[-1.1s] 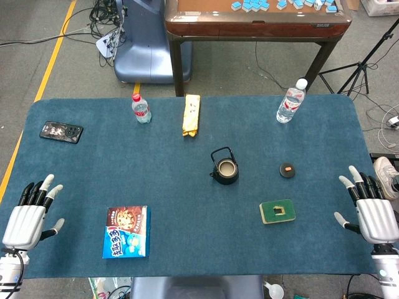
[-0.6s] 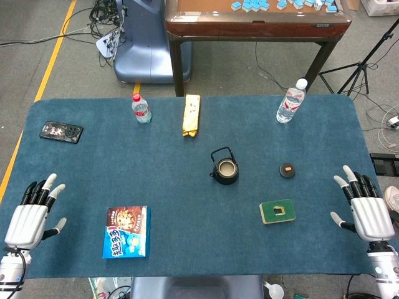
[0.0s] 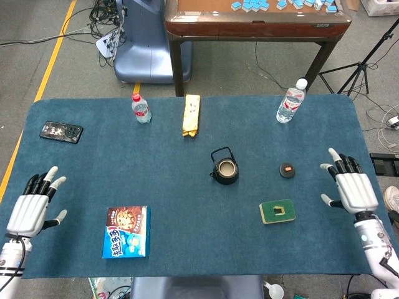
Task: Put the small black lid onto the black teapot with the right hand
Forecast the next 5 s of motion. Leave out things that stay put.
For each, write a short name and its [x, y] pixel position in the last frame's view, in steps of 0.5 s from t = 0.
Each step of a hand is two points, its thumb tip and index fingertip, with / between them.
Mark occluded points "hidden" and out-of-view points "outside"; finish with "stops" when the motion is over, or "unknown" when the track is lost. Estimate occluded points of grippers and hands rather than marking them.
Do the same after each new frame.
left hand: [65, 211]/[65, 178] [67, 204]/[66, 172] [64, 200]/[64, 168] stops
right hand: [322, 195]/[321, 166] [305, 179]/[302, 153] [291, 173]/[286, 149] [287, 176]/[282, 151] [288, 180]/[282, 156] [289, 182]/[285, 158] [288, 180]/[284, 157] [287, 179]/[282, 157] [287, 180]/[282, 159] [288, 180]/[283, 162] [286, 180]/[282, 163]

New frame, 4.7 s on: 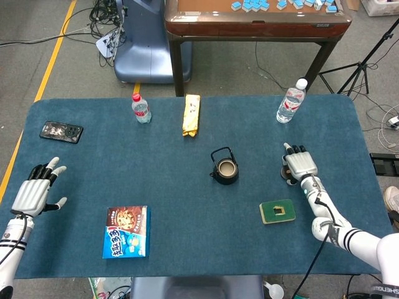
small black lid: [288, 172] [286, 171] [279, 166] [263, 161] [246, 162] [235, 164] [230, 166] stops
left hand: [66, 198]/[65, 168] [64, 197]/[64, 167] [59, 196]/[58, 164] [54, 196]/[51, 164] [47, 198]/[44, 166] [42, 200]/[38, 168] [38, 202]/[34, 170] stops
right hand: [288, 181]/[284, 163] [285, 180]/[281, 163] [279, 175]/[274, 157] [262, 170]/[257, 152] [246, 171]/[240, 153] [236, 173]/[229, 155] [232, 174]/[224, 156] [230, 175]/[221, 157] [230, 175]/[221, 156] [231, 174]/[222, 152] [243, 172]/[235, 147]

